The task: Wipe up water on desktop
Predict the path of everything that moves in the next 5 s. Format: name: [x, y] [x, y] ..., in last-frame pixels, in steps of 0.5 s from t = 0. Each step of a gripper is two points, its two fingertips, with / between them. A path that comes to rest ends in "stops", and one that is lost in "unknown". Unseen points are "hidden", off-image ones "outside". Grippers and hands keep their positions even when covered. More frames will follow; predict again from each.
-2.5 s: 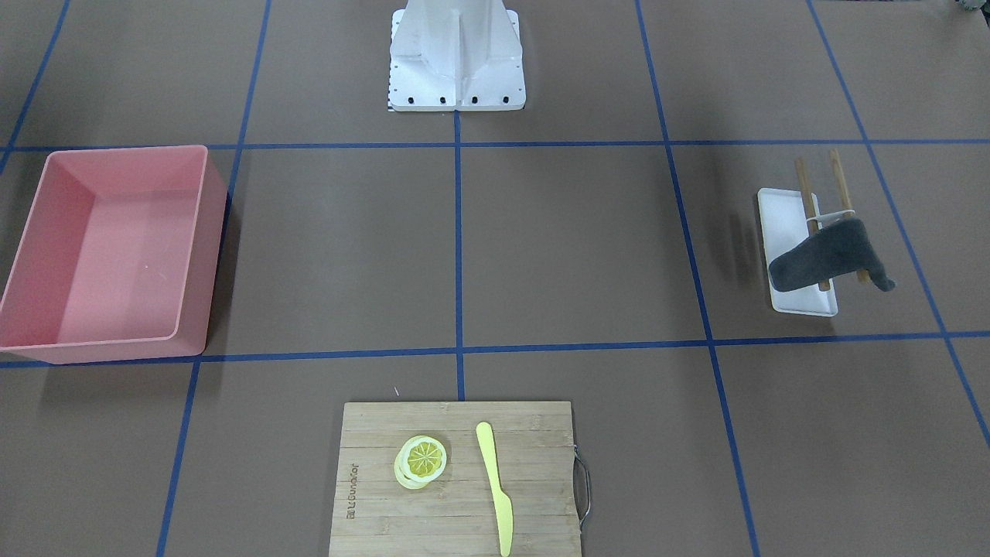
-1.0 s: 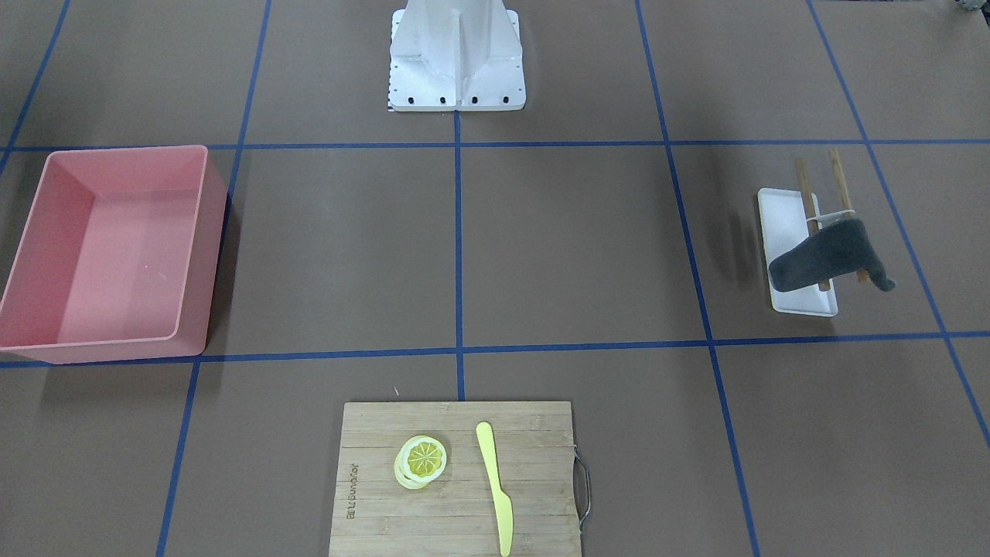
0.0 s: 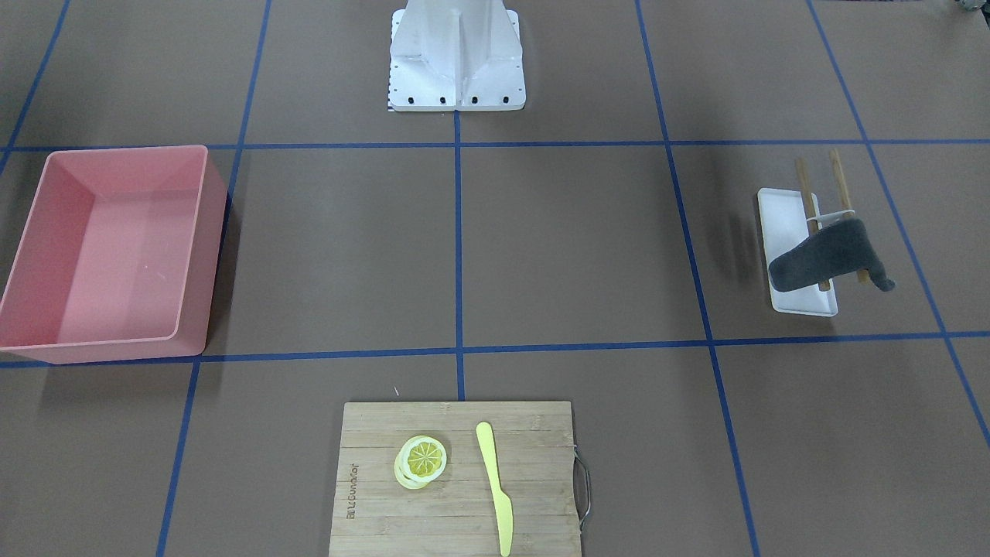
robot's left gripper: outside outside outside outside outside outside/[974, 234] [943, 239]/[899, 237] [906, 249]/[862, 244] [901, 258]/[859, 255] [891, 264]/[857, 262] [880, 272]/[855, 270]

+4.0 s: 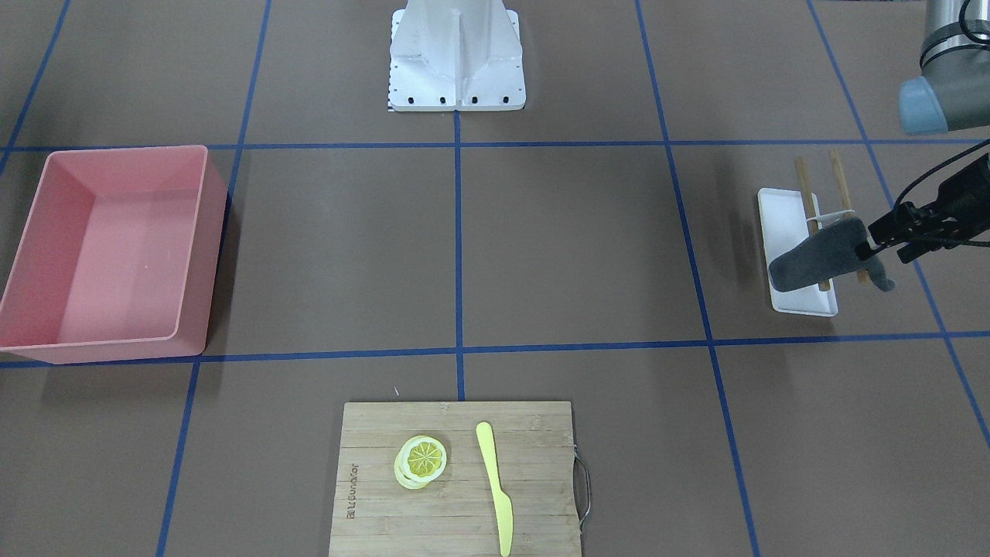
dark grey cloth: [828, 255] [825, 255] [823, 255] [822, 254] [825, 253] [845, 244] [885, 224] [812, 240] [732, 258] [659, 264] [595, 256]
robot's left gripper: [901, 258]/[859, 255] [891, 264]/[857, 262] [880, 272]/[855, 270] [865, 269]/[858, 268] [863, 266]/[861, 265] [892, 259]/[890, 259] [935, 231]/[934, 231] [906, 233]/[905, 234] [788, 265]/[788, 266] [707, 272]/[706, 273] [633, 269]/[632, 271]
robot's right gripper: outside outside outside outside outside outside outside outside [40, 264]/outside [211, 246]/[146, 289] [342, 223]/[282, 268]

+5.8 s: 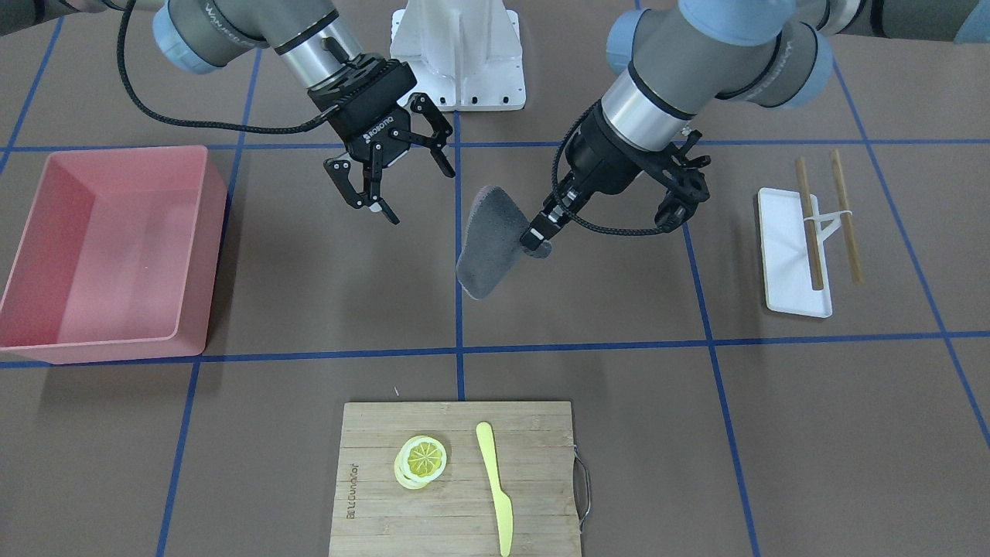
dark grey cloth: [493, 243] [456, 243] [449, 242] [446, 241] [439, 240] [432, 239] [414, 242] [353, 261] [316, 290] [293, 311] [315, 296]
robot's left gripper: [529, 243]/[528, 245] [487, 242]/[486, 244] [480, 239]/[479, 240] [480, 238]/[479, 240] [477, 235]/[476, 237] [481, 234]/[473, 241] [527, 221]/[493, 250] [609, 208]/[570, 232] [705, 206]/[658, 225] [795, 213]/[735, 229] [820, 218]/[757, 234]
robot's right gripper: [450, 179]/[399, 221] [457, 176]/[407, 217] [458, 177]/[409, 217] [449, 194]/[426, 213] [444, 200]/[433, 209] [437, 205]/[436, 206] [415, 220]/[413, 221] [350, 237]/[348, 238] [296, 270]/[294, 271] [294, 289]/[292, 290] [327, 267]/[326, 268]

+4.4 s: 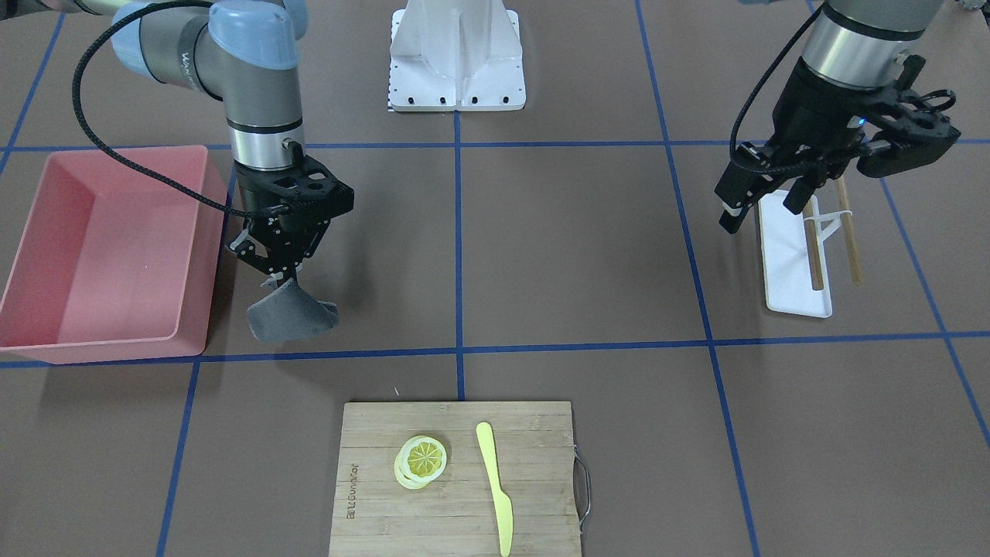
dark grey cloth: [289, 314] [311, 298] [334, 263] [357, 223] [374, 205] [377, 209] [349, 259] [329, 293] [321, 303] [316, 302] [330, 253]
robot's left gripper: [785, 211]/[726, 228] [816, 217]/[754, 233] [831, 224]/[767, 240] [839, 235]/[775, 253] [844, 237]/[780, 256] [840, 237]/[776, 256] [839, 237]/[775, 256] [838, 237]/[774, 255] [838, 239]/[774, 258] [840, 247]/[778, 267] [844, 249]/[781, 270]
robot's right gripper: [291, 289]/[289, 290] [322, 271]/[320, 272] [352, 243]/[351, 243] [384, 192]/[382, 193] [400, 149]/[399, 150] [377, 210]/[376, 211] [329, 276]/[328, 277] [300, 300]/[298, 301] [281, 325]/[279, 326] [325, 286]/[323, 287] [355, 208]/[354, 209]

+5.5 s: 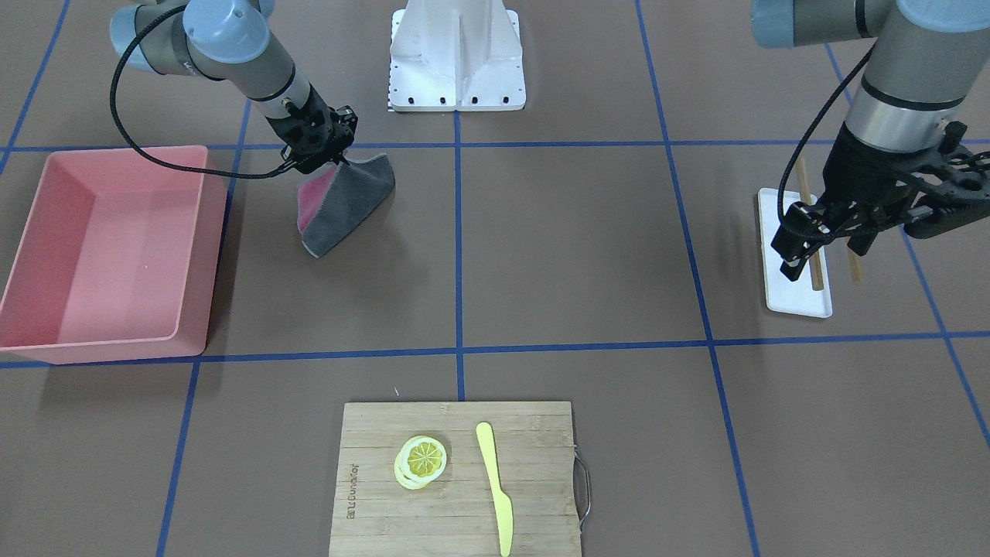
dark grey cloth: [343, 203] [331, 255] [318, 307] [304, 333] [278, 327] [202, 273] [126, 219] [112, 218] [129, 243] [142, 263] [142, 263]
robot's left gripper: [853, 252]/[790, 275] [850, 253]/[786, 275] [849, 253]/[786, 275] [851, 252]/[788, 275] [851, 251]/[788, 273] [852, 244]/[789, 265] [854, 237]/[792, 258] [854, 238]/[791, 258] [858, 231]/[795, 251] [973, 215]/[901, 226] outside
robot's right gripper: [346, 166]/[344, 167] [337, 236]/[336, 237] [320, 302]/[318, 303] [312, 323]/[310, 324] [244, 301]/[242, 302] [88, 232]/[85, 233] [75, 177]/[73, 178] [77, 175]/[65, 180] [39, 176]/outside outside outside

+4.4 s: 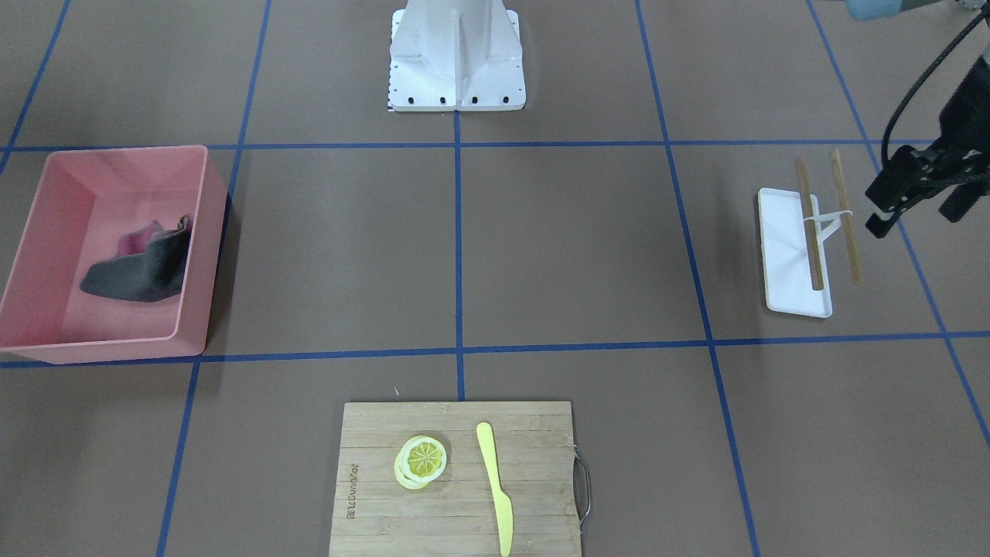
robot's left gripper: [943, 218]/[874, 232] outside outside outside outside outside stops

